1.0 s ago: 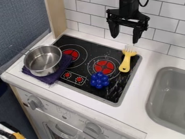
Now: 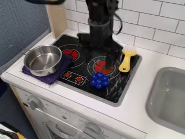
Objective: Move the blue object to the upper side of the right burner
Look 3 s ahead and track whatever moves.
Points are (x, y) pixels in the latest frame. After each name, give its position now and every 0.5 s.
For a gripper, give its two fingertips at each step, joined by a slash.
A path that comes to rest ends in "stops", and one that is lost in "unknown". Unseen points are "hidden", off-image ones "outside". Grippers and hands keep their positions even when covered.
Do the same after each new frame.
blue toy berry cluster: (100, 80) (100, 80) (101, 80) (101, 76) (102, 59) (103, 57) (103, 54)
black robot gripper: (87, 63)/(108, 69) (89, 71)/(109, 78) (92, 78)/(109, 84) (94, 77)/(108, 81) (95, 60)/(108, 64) (95, 57)/(109, 62) (95, 54)/(109, 59)

